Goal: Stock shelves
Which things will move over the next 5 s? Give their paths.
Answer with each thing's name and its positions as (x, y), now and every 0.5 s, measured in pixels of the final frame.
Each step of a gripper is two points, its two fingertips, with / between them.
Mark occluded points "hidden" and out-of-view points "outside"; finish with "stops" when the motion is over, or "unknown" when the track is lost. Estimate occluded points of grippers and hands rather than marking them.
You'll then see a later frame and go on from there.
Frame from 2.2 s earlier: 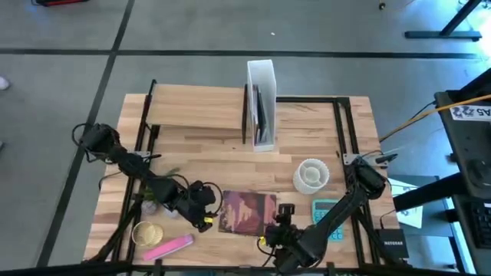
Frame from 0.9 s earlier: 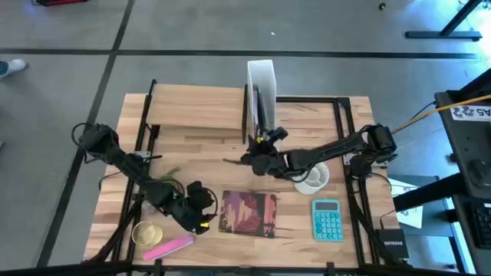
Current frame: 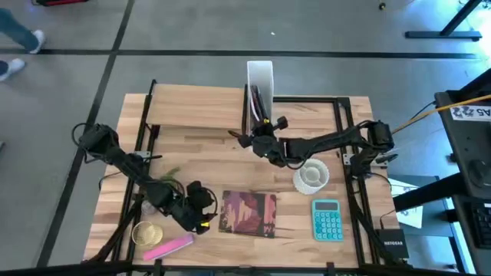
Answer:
Acadia magazine: (256, 110) (252, 110) (246, 146) (256, 189) (255, 204) (250, 213) (245, 216) stops
left gripper: (217, 214)/(213, 202) (219, 211)/(215, 198) (219, 212)/(217, 198) (219, 211)/(216, 196) (213, 205)/(208, 192) (207, 200)/(201, 189) (207, 205)/(202, 192) (209, 218)/(206, 205) (216, 222)/(213, 209) (217, 222)/(213, 210) (214, 217)/(211, 206)
right gripper: (257, 119)/(259, 118) (255, 124)/(257, 123) (255, 162)/(257, 160) (251, 196)/(253, 194) (245, 205)/(247, 203) (239, 211)/(241, 208) (237, 215)/(240, 212) (258, 222)/(261, 218) (264, 220)/(267, 217) (265, 225)/(269, 222) (265, 225)/(268, 221)

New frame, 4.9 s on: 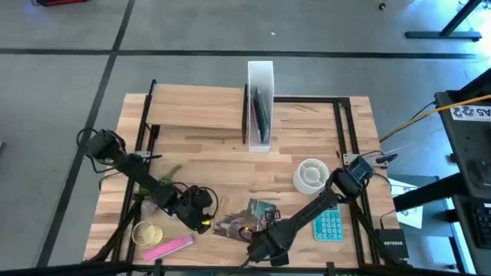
right gripper: (265, 225)/(269, 222) (263, 223)/(266, 219) (261, 222)/(265, 216) (261, 222)/(269, 213) (252, 183)/(262, 168) (249, 174)/(254, 161) (250, 146)/(259, 138) (254, 133)/(263, 128) (258, 129)/(263, 126) (262, 125)/(265, 124) (263, 129)/(265, 128)

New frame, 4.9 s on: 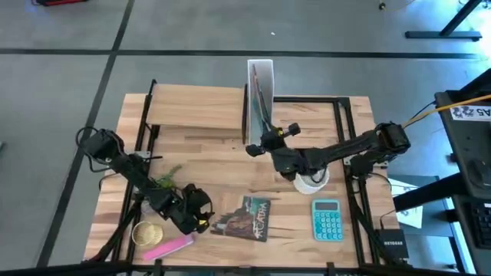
pink and purple magazine: (261, 99) (233, 140) (236, 191) (241, 218) stops
left gripper: (215, 212)/(210, 202) (216, 217)/(212, 204) (209, 227)/(212, 212) (211, 223)/(213, 207) (210, 221)/(213, 206) stops
right gripper: (265, 121)/(268, 120) (252, 161)/(254, 159) (255, 208)/(258, 205) (263, 235)/(265, 232) (260, 233)/(263, 230) (260, 232)/(262, 229) (260, 233)/(265, 223) (262, 235)/(269, 220) (263, 196)/(268, 177) (255, 140)/(265, 130) (257, 130)/(264, 125)

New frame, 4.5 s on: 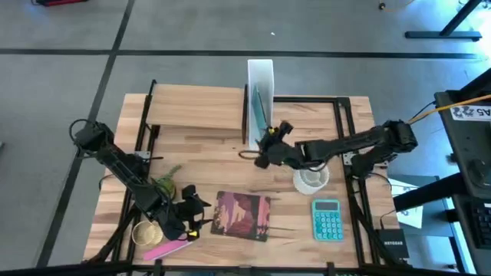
teal and dark grey magazine: (261, 114) (259, 113) (258, 112) (259, 98) (245, 126) (239, 188) (241, 210) (242, 215) stops
left gripper: (214, 220)/(212, 205) (214, 220)/(212, 205) (214, 220)/(212, 205) (214, 220)/(212, 205) (212, 218)/(210, 202) (202, 215)/(197, 199) (204, 213)/(199, 196) (209, 211)/(204, 194) stops
right gripper: (255, 140)/(265, 130) (257, 130)/(264, 125) (259, 120)/(262, 120) (262, 113)/(265, 112) (261, 147)/(263, 145) (260, 205)/(262, 202) (263, 227)/(265, 224) (264, 232)/(266, 230) (262, 228)/(264, 226) (262, 228)/(265, 226) (263, 231)/(269, 224)

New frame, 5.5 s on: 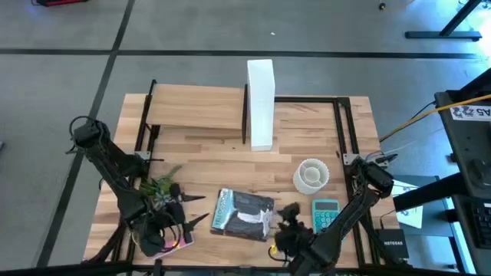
left gripper: (210, 213)/(206, 197) (203, 190)/(199, 176) (179, 159)/(179, 147) (173, 150)/(174, 139) (183, 157)/(184, 145) (189, 156)/(190, 145) (189, 146)/(188, 135) stops
right gripper: (273, 230)/(277, 212) (302, 192)/(308, 177) (310, 150)/(310, 146) (307, 144)/(308, 141) (304, 144)/(305, 142) (303, 144)/(304, 141) (302, 139)/(304, 136) (302, 147)/(303, 145) (304, 165)/(305, 163) stops

